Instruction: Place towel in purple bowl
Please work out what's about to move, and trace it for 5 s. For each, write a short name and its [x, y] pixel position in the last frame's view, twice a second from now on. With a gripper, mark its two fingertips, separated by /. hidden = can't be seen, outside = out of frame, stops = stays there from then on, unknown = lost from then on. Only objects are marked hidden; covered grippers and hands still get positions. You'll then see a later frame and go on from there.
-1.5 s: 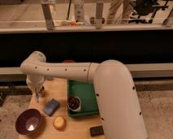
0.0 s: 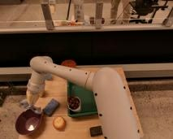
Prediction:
gray-blue towel: [31, 107] [30, 110] [29, 114] [28, 119] [27, 121] [28, 123] stops
robot's right gripper: [33, 104]/[32, 105] [31, 108]/[30, 109] [30, 113]/[25, 114] [39, 113]/[19, 119] [40, 111]/[19, 116] [40, 110]/[19, 114] stops

